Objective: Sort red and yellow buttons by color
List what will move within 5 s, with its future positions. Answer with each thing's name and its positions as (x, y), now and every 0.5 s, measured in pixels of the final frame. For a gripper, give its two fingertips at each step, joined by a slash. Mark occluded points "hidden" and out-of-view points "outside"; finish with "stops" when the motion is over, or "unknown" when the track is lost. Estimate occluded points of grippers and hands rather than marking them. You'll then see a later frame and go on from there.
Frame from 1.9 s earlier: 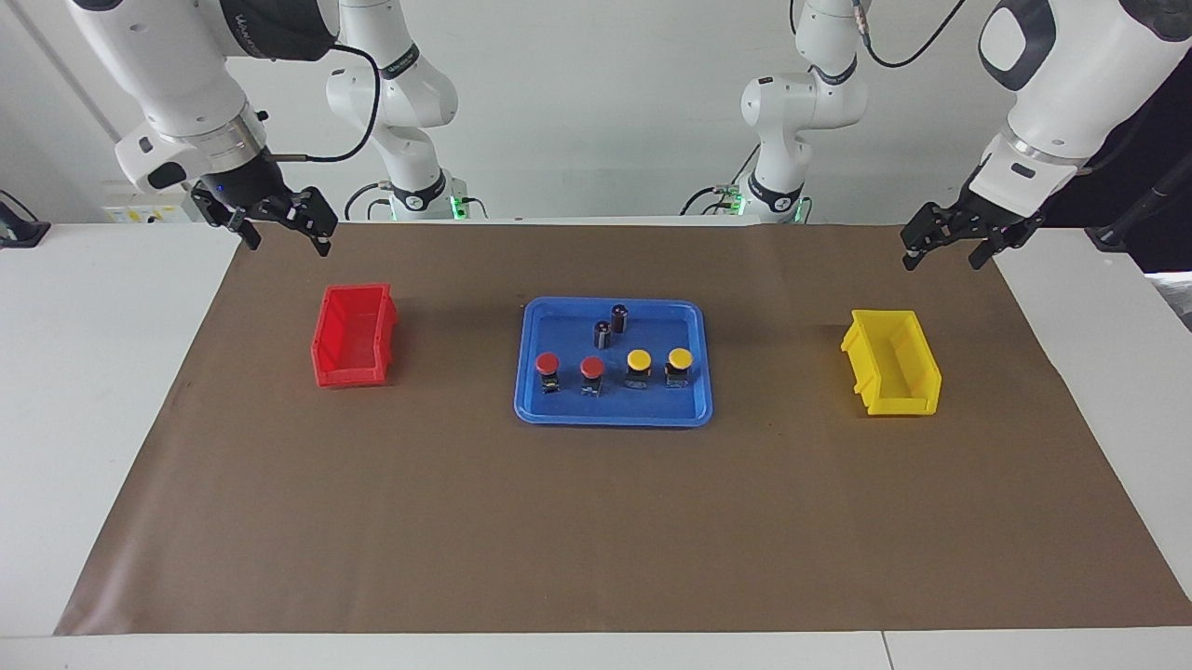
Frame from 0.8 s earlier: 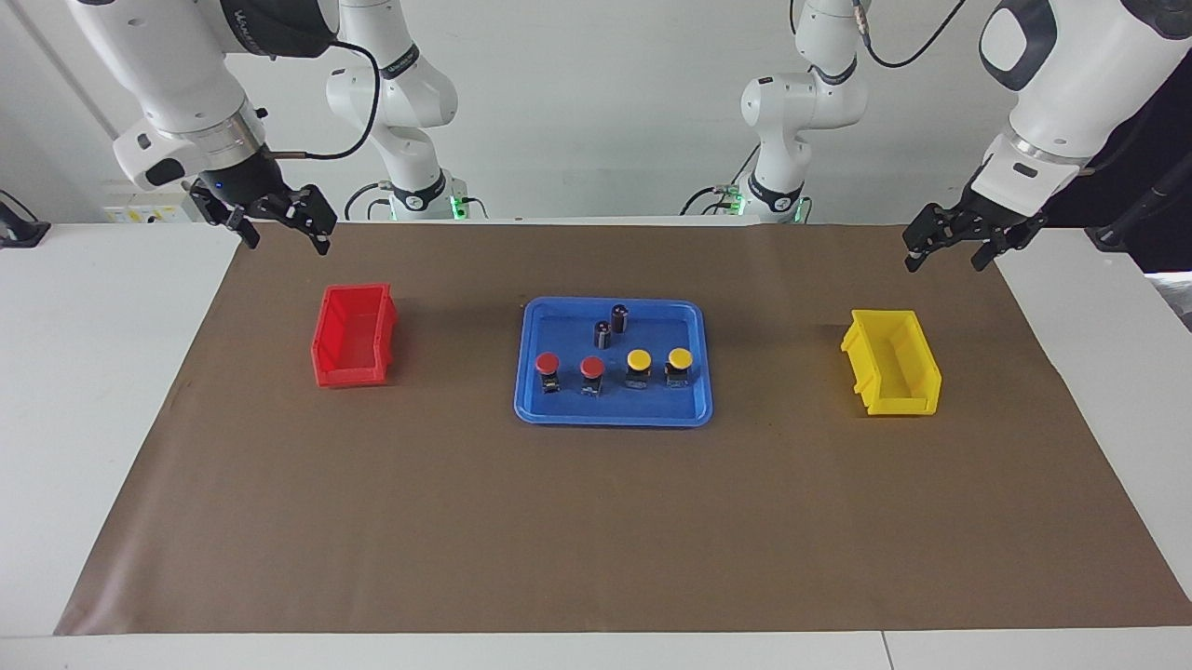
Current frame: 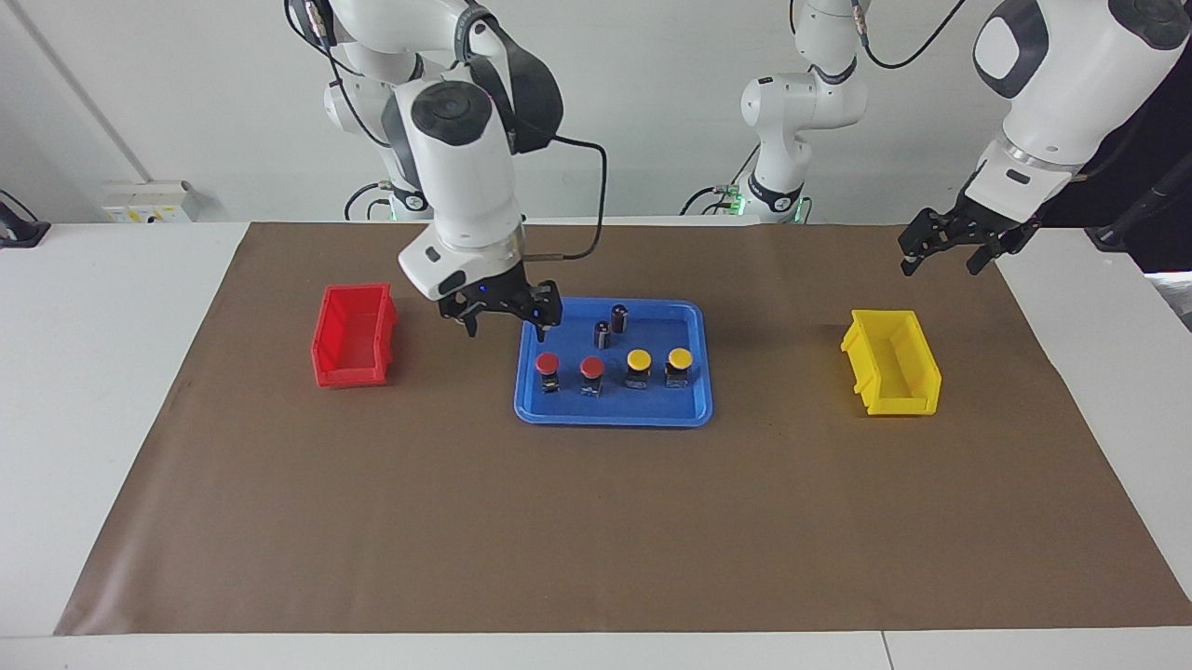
red push button: (548, 372) (548, 372) (548, 372) (548, 372) (548, 372) (548, 372) (545, 372) (485, 351) (347, 300) (331, 298) (344, 302)
robot's left gripper: (910, 271)/(971, 269) (910, 269)/(971, 267) (908, 269)/(969, 268) (904, 274)/(964, 272) (904, 273)/(965, 271) (904, 273)/(964, 271) (904, 273)/(965, 272) (780, 306)/(837, 304) (691, 348)/(739, 344) (670, 358)/(713, 354) (665, 358)/(706, 354)
robot's right gripper: (476, 333)/(539, 338) (505, 350)/(560, 352) (521, 364)/(566, 364) (525, 364)/(565, 364) (533, 362)/(567, 361) (532, 367)/(564, 365) (537, 369)/(559, 368) (472, 345)/(497, 343) (331, 294)/(355, 290) (316, 291)/(338, 288) (343, 304)/(365, 302)

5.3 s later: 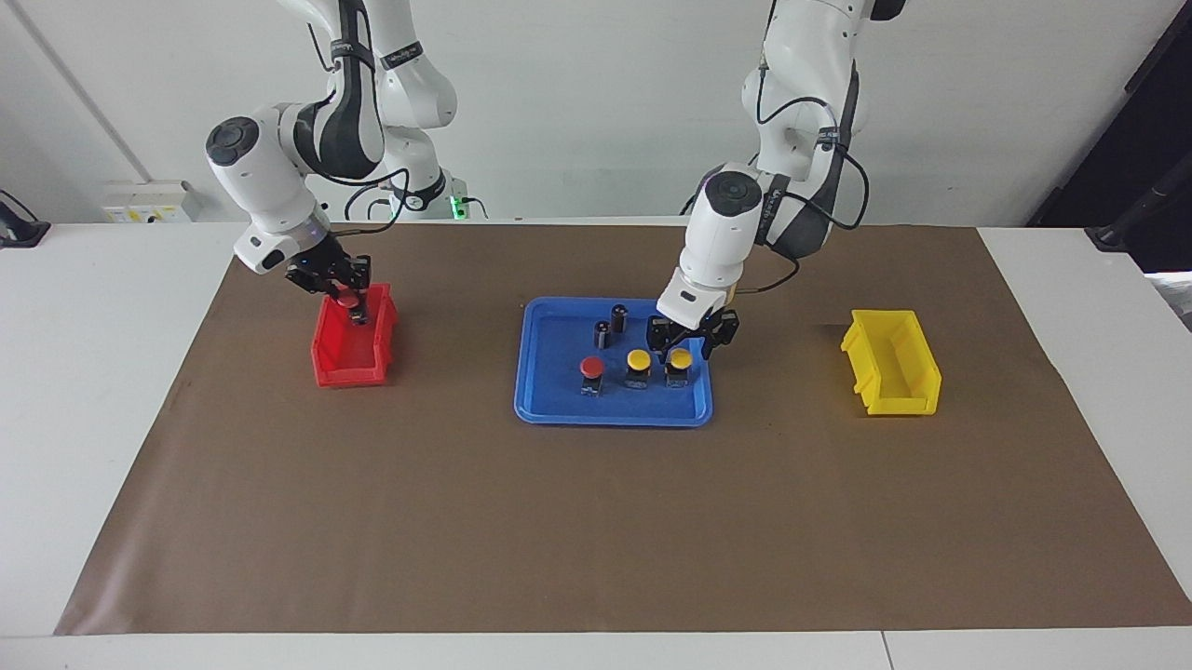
red push button: (592, 376) (592, 376) (592, 376) (592, 376) (592, 376) (592, 376) (592, 376) (592, 376) (592, 376) (585, 376) (491, 346)
yellow push button: (678, 367) (685, 368) (795, 349) (905, 329) (899, 334) (894, 339) stops
robot's left gripper: (662, 362)/(702, 358) (670, 364)/(692, 362) (765, 307)/(790, 304) (901, 322)/(925, 320) (894, 337)/(916, 335) (883, 340)/(904, 338) (886, 340)/(907, 338) (882, 342)/(903, 340) (886, 331)/(934, 328) (911, 278)/(969, 277) (846, 297)/(904, 294)
robot's right gripper: (342, 302)/(363, 300) (346, 302)/(367, 301) (342, 302)/(371, 300) (325, 300)/(364, 296) (461, 321)/(510, 318) (563, 362)/(613, 361) (572, 379)/(611, 379) (572, 380)/(608, 379) (576, 379)/(606, 378) (580, 381)/(600, 381) (469, 347)/(492, 346)

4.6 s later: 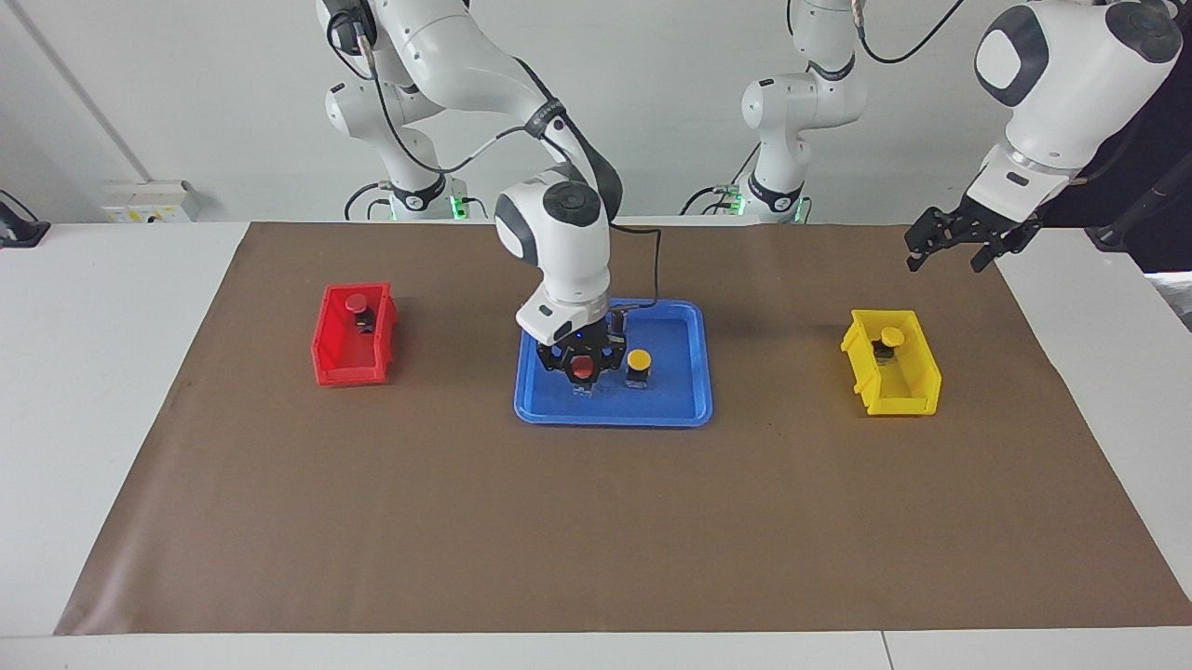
red push button: (583, 376) (457, 336) (349, 317) (341, 326) (347, 333) (350, 341) stops
yellow push button: (637, 369) (637, 369) (637, 369) (637, 369) (641, 367) (727, 348) (836, 365) (924, 378) (916, 371) (906, 375) (903, 381)
robot's left gripper: (916, 267)/(975, 267) (791, 312)/(847, 307) (648, 349)/(699, 342) (614, 367)/(661, 360) (627, 370)/(648, 366) (730, 347)/(754, 342) (914, 375)/(937, 372) (920, 378)/(943, 375) (913, 367)/(934, 364) (902, 376)/(921, 371) (896, 383)/(924, 375)
robot's right gripper: (576, 381)/(597, 381) (416, 329)/(440, 327) (342, 323)/(364, 320) (330, 332)/(352, 330) (338, 340)/(358, 337) (342, 348)/(363, 345) (345, 348)/(365, 346) (333, 348)/(371, 344) (300, 333)/(356, 326) (258, 278)/(322, 275) (235, 228)/(302, 228)

